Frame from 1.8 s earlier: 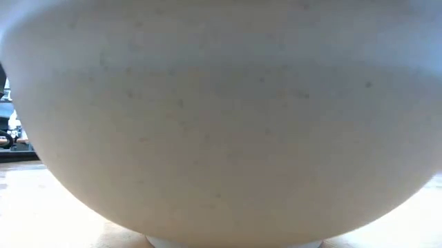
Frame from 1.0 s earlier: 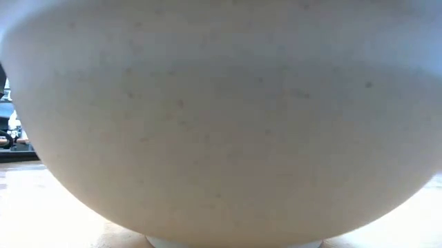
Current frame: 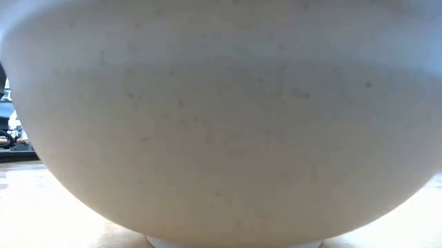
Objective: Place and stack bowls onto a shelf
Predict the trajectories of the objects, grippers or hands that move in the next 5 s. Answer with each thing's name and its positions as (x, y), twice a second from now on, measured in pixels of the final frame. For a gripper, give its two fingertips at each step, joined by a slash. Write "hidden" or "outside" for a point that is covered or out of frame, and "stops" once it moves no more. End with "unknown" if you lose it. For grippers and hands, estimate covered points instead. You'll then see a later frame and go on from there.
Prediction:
white speckled bowl: (229, 103) (229, 103) (229, 103) (229, 103) (229, 103) (229, 103) (229, 103) (229, 103) (229, 103) (229, 103) (256, 102)

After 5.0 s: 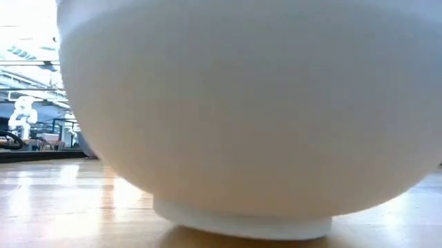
white speckled bowl: (256, 102) (268, 88) (244, 6) (252, 14) (250, 32) (243, 57) (247, 93) (250, 111) (256, 121) (251, 124) (248, 126)
black robot gripper: outside outside (254, 14)/(257, 21) (258, 26)/(260, 31) (255, 43)/(257, 47) (248, 64)/(250, 67) (246, 95)/(248, 97) (249, 112)/(251, 114) (254, 122)/(256, 124) (247, 123)/(253, 125) (241, 114)/(244, 114)

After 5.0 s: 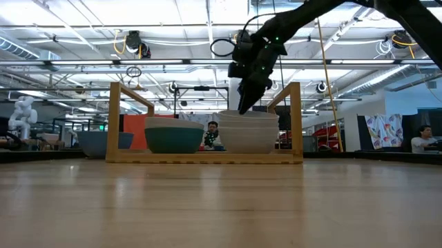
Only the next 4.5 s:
black robot gripper: (241, 114)/(244, 114) (242, 79)/(246, 78) outside outside outside outside outside outside outside outside

